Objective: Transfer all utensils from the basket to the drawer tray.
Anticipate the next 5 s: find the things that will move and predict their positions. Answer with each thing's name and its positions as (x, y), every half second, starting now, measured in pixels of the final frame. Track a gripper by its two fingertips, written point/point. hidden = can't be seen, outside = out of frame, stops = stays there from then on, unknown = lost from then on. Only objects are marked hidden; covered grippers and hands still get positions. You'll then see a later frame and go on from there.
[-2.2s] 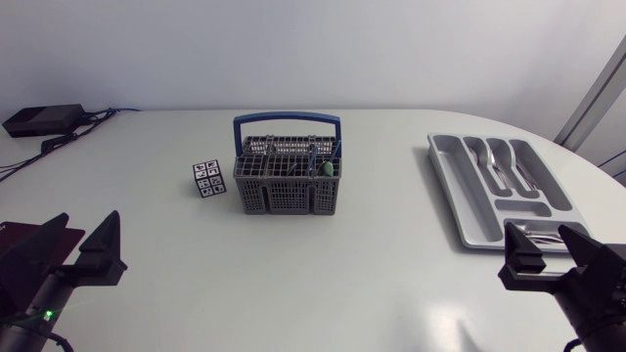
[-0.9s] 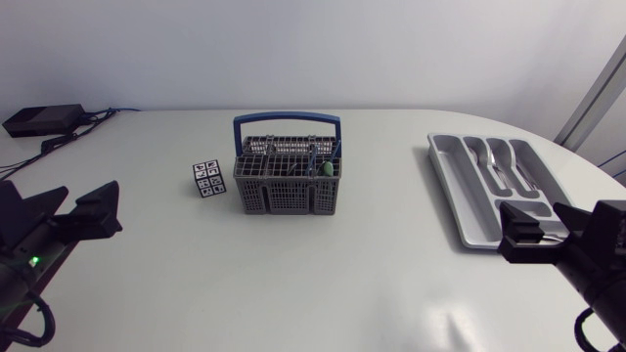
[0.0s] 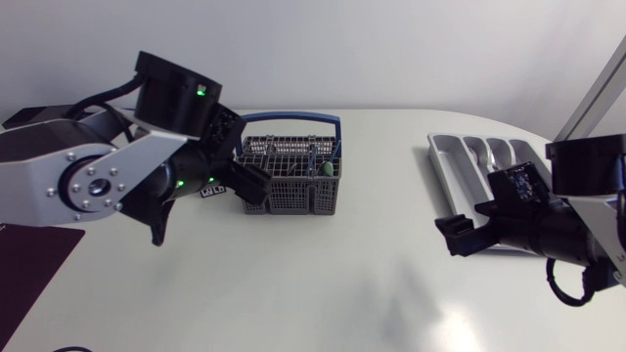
small metal spoon: (292, 170) hidden hidden hidden hidden hidden hidden hidden (296, 169) (325, 219) (345, 230)
robot's left gripper: (221, 146)/(262, 173) (265, 138)/(299, 166) (276, 149)/(307, 174) (277, 155)/(298, 173) (283, 155)/(293, 163) (289, 160)/(290, 162) (288, 148)/(288, 148) (280, 139)/(281, 140) (278, 139)/(279, 140) (311, 209)/(312, 210) (335, 217)/(335, 218)
robot's right gripper: (433, 225)/(476, 211) (408, 224)/(446, 209) (393, 221)/(429, 205) (391, 225)/(427, 209) (388, 226)/(424, 209) (387, 229)/(423, 212) (384, 235)/(419, 217) (382, 237)/(417, 218) (379, 240)/(414, 218) (372, 226)/(410, 197) (350, 246)/(380, 210)

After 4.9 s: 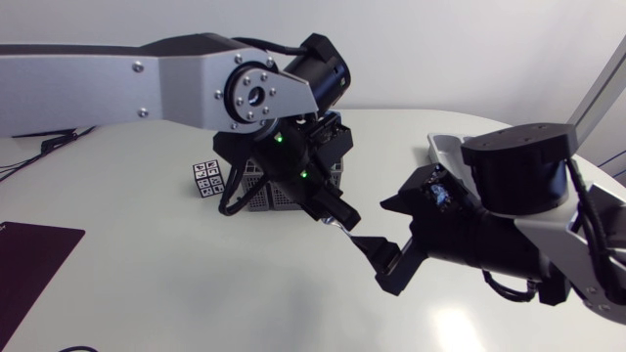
small metal spoon: (342, 229) (347, 231) (350, 231) (341, 249) (326, 252) (321, 242) (321, 242) (321, 242) (325, 242) (340, 249) (425, 233)
robot's left gripper: (331, 214)/(331, 215) (338, 217)/(339, 218) (338, 220)/(338, 220) (339, 214)/(345, 217) (329, 188)/(348, 198) (296, 179)/(314, 188) (271, 176)/(288, 188) (267, 182)/(283, 197) (267, 194)/(281, 210) (265, 194)/(280, 211) (272, 193)/(286, 211)
robot's right gripper: (350, 243)/(383, 206) (346, 252)/(369, 220) (351, 241)/(359, 229) (353, 240)/(355, 237) (353, 251)/(355, 248) (338, 250)/(349, 233) (317, 245)/(332, 231) (319, 248)/(332, 238) (324, 244)/(328, 241) (337, 253)/(338, 252) (418, 229)/(419, 228)

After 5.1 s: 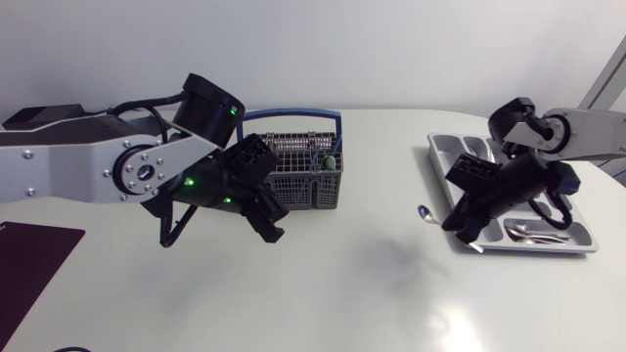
small metal spoon: (449, 228) (494, 223) (540, 218) (546, 221) (543, 226) (541, 231) stops
robot's left gripper: (275, 195)/(290, 213) (279, 193)/(293, 212) (282, 193)/(297, 212) (286, 189)/(301, 208) (296, 165)/(314, 185) (308, 149)/(326, 163) (318, 145)/(328, 152) (323, 146)/(325, 147) (324, 132)/(324, 132) (313, 80)/(313, 81) (326, 106)/(327, 106)
robot's right gripper: (442, 231)/(443, 230) (519, 230)/(519, 228) (544, 224)/(544, 223) (549, 234)/(550, 219) (502, 213)/(512, 190) (446, 227)/(459, 206) (435, 240)/(449, 219) (431, 249)/(444, 227) (428, 256)/(441, 233) (421, 256)/(434, 231) (393, 230)/(408, 205)

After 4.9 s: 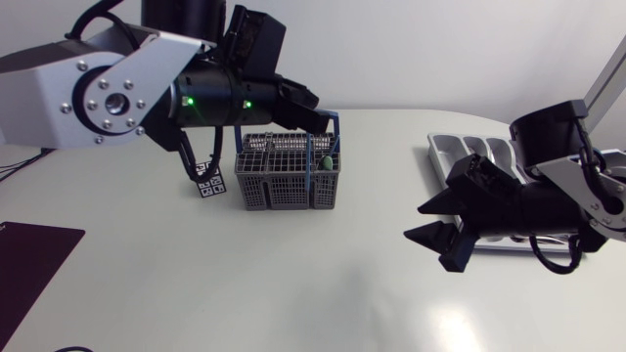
blue straw: (308, 153) (322, 169) (336, 185) (338, 190) (354, 195) (435, 186) (488, 173) (481, 192) (477, 202) (473, 210) (473, 210)
robot's left gripper: (319, 98)/(319, 98) (343, 134)/(343, 134) (347, 134)/(348, 134) (348, 135)/(348, 135) (337, 95)/(354, 94) (297, 98)/(316, 101) (301, 124)/(320, 134) (301, 145)/(319, 157) (311, 151)/(328, 165) (314, 152)/(330, 165) (315, 157)/(328, 169)
robot's right gripper: (403, 239)/(418, 214) (355, 208)/(372, 187) (334, 209)/(345, 197) (332, 204)/(333, 203) (342, 223)/(342, 222) (436, 206)/(437, 205) (481, 188)/(482, 188) (474, 206)/(478, 206) (459, 205)/(486, 206) (454, 201)/(483, 201) (452, 203)/(482, 202)

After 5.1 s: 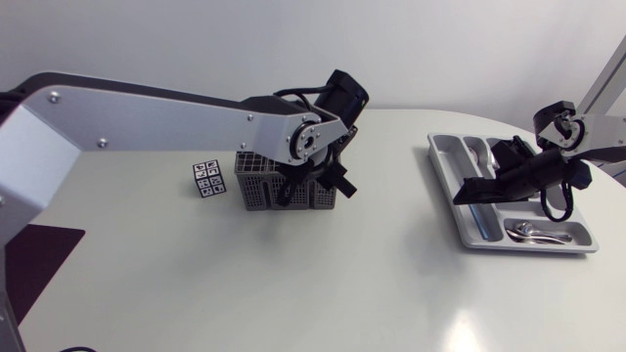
small metal spoon: hidden hidden hidden hidden (327, 147) (337, 161) (348, 173) (354, 178) (357, 176) (358, 181) (372, 198)
robot's left gripper: (316, 158)/(328, 169) (320, 159)/(323, 162) (321, 158)/(322, 159) (322, 134)/(322, 134) (325, 108)/(325, 108) (332, 134)/(332, 134) (343, 154)/(343, 154) (347, 155)/(347, 155) (348, 157)/(348, 157) (346, 159)/(348, 159) (339, 130)/(364, 131)
robot's right gripper: (451, 205)/(481, 204) (452, 204)/(481, 203) (451, 207)/(480, 207) (450, 207)/(480, 206) (445, 190)/(476, 184) (403, 184)/(432, 161) (365, 197)/(392, 170) (348, 199)/(368, 179) (353, 185)/(358, 181) (355, 184)/(355, 183) (361, 210)/(361, 209)

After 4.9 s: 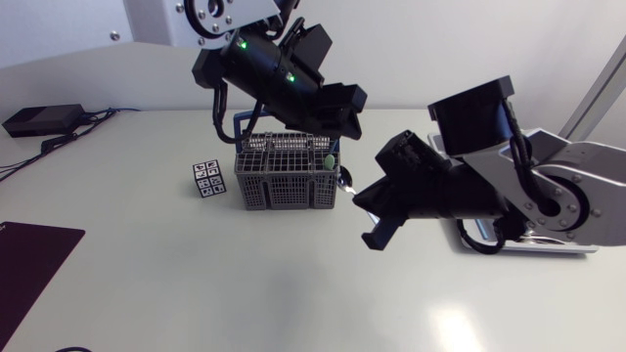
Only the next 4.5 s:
small metal spoon: (358, 196) (430, 208) (514, 213) (541, 225) (543, 230) stops
robot's left gripper: (341, 134)/(363, 136) (318, 119)/(344, 121) (308, 128)/(334, 133) (302, 140)/(327, 146) (297, 145)/(321, 152) (286, 152)/(310, 161) (280, 159)/(301, 170) (279, 167)/(298, 180) (273, 167)/(292, 180) (273, 168)/(291, 181)
robot's right gripper: (355, 202)/(356, 201) (422, 214)/(422, 214) (503, 216)/(503, 216) (533, 229)/(533, 229) (538, 238)/(541, 219) (458, 211)/(469, 185) (366, 183)/(384, 168) (329, 165)/(345, 158) (325, 163)/(331, 161) (325, 158)/(325, 158)

